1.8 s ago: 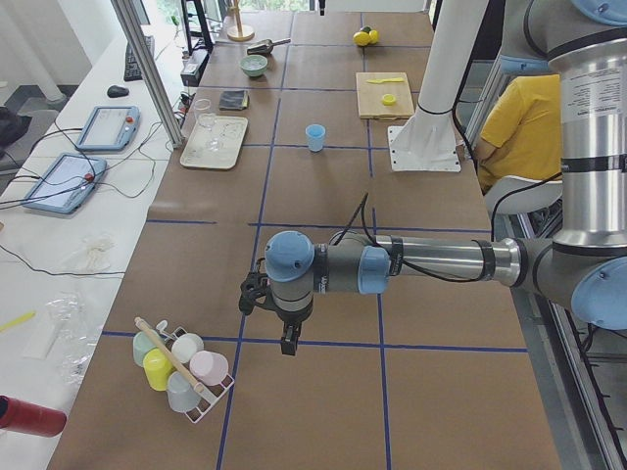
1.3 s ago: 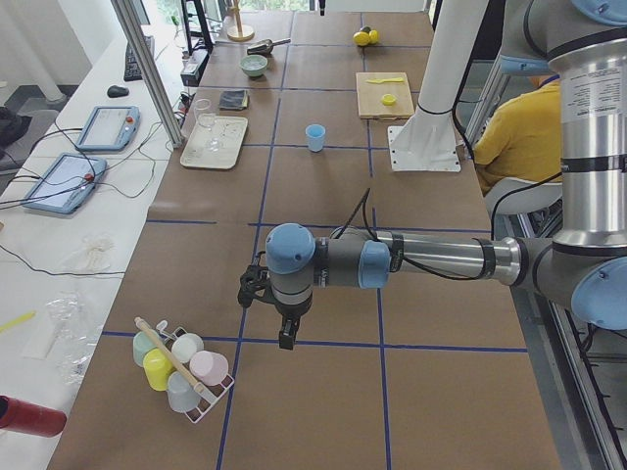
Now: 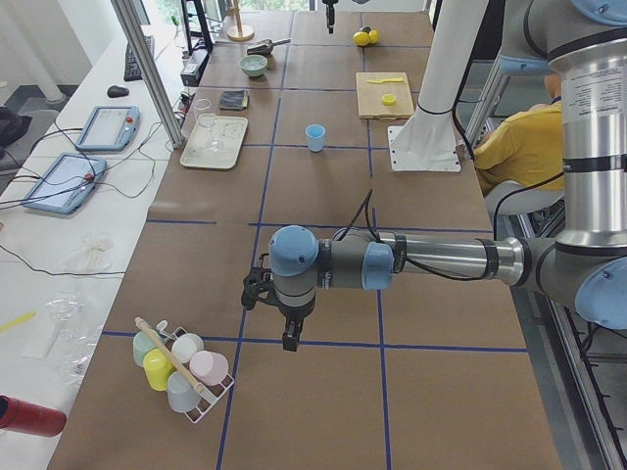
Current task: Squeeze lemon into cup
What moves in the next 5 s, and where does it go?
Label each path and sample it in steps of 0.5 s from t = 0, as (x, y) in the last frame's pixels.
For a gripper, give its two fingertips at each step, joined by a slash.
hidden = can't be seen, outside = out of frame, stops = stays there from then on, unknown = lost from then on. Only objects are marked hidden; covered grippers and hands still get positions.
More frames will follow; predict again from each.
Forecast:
yellow lemon slice: (389, 98) (389, 98) (389, 98) (389, 98) (389, 98) (389, 98) (389, 98) (389, 98) (385, 94) (379, 89) (370, 88)
robot's right gripper: (333, 35)/(331, 30) (348, 65)/(346, 58) (368, 84)/(367, 77) (386, 93)/(385, 84) (389, 103)/(387, 94) (389, 104)/(388, 95) (389, 104)/(388, 96) (388, 104)/(388, 98) (388, 99)/(388, 94) (385, 94)/(385, 89) (367, 94)/(368, 90)

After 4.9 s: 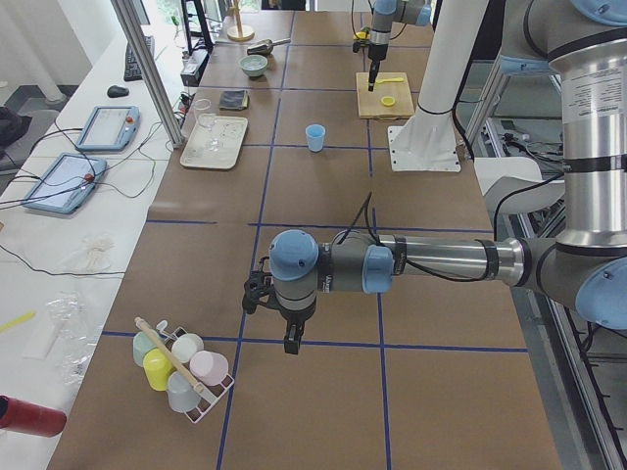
yellow lemon slice: (374, 85) (351, 99) (327, 112) (319, 120) hidden hidden hidden hidden hidden hidden hidden
robot's left gripper: (295, 346)/(303, 311) (295, 347)/(303, 311) (295, 346)/(303, 311) (295, 346)/(303, 310) (295, 345)/(303, 310) (295, 345)/(303, 310) (292, 344)/(300, 308) (269, 331)/(278, 297) (278, 284)/(288, 255) (295, 256)/(300, 229) (294, 255)/(296, 230)
robot's right gripper: (371, 93)/(372, 88) (343, 104)/(346, 99) (320, 119)/(324, 114) (314, 127)/(318, 121) (312, 130)/(317, 124) (313, 132)/(319, 125) (314, 131)/(321, 121) (315, 96)/(319, 88) (316, 65)/(317, 57) (321, 54)/(320, 46) (323, 49)/(322, 41)

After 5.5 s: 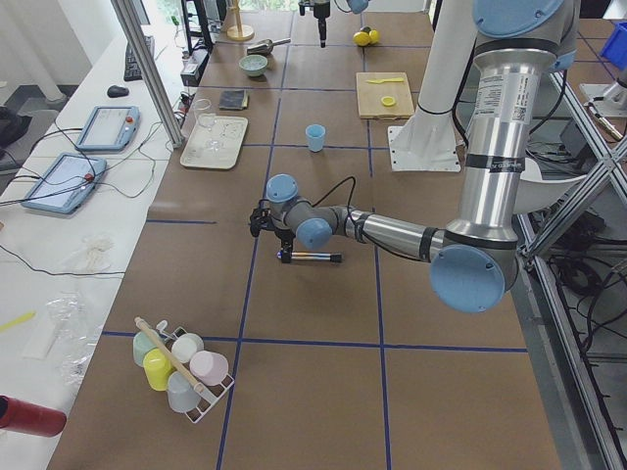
steel muddler with black tip: (310, 257) (310, 257) (310, 257) (309, 255) (309, 245) (306, 216) (301, 169) (297, 129) (299, 110) stops
robot's left gripper: (288, 261)/(291, 239) (289, 266)/(291, 247) (290, 264)/(291, 252) (290, 264)/(292, 253) (290, 258)/(291, 251) (285, 219)/(288, 213) (275, 158)/(278, 152) (282, 117)/(287, 114) (284, 96)/(289, 92) (290, 93)/(294, 88) (294, 95)/(299, 90)

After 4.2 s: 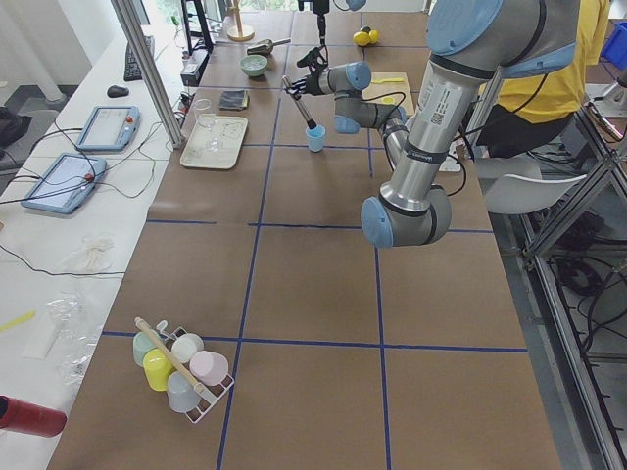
steel muddler with black tip: (300, 103) (301, 105) (302, 108) (304, 110) (305, 114) (307, 118) (309, 121) (310, 112) (308, 104) (301, 109) (302, 147)
robot's left gripper: (287, 92)/(291, 87) (291, 94)/(296, 90) (295, 96)/(299, 91) (292, 100)/(297, 95) (298, 104)/(302, 99) (298, 109)/(302, 104) (300, 111)/(304, 106) (302, 106)/(306, 102) (297, 77)/(302, 74) (284, 90)/(289, 86) (288, 143)/(289, 137)

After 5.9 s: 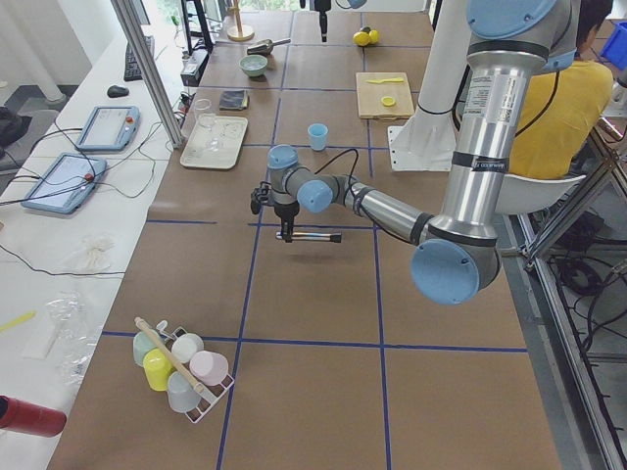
steel muddler with black tip: (309, 236) (309, 243) (310, 251) (311, 255) (311, 256) (311, 258) (312, 258) (312, 258) hidden hidden hidden
robot's left gripper: (289, 242)/(290, 236) (291, 255)/(291, 249) (290, 259)/(291, 253) (291, 261)/(292, 255) (292, 262)/(293, 256) (292, 262)/(293, 256) (290, 264)/(293, 249) (266, 252)/(270, 235) (251, 289)/(265, 261) (258, 327)/(273, 294) (275, 341)/(288, 307)
robot's right gripper: (326, 43)/(325, 37) (326, 43)/(325, 37) (326, 43)/(325, 37) (326, 43)/(325, 37) (326, 43)/(325, 37) (326, 43)/(325, 37) (326, 43)/(325, 37) (326, 41)/(326, 35) (322, 31)/(322, 25) (322, 15)/(320, 8) (325, 13)/(323, 5)

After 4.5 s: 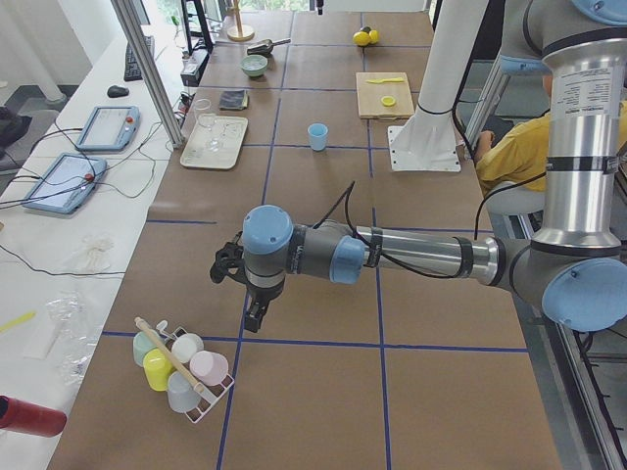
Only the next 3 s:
robot's left gripper: (257, 326)/(272, 293) (275, 341)/(288, 307) (279, 347)/(291, 312) (284, 352)/(295, 316) stops

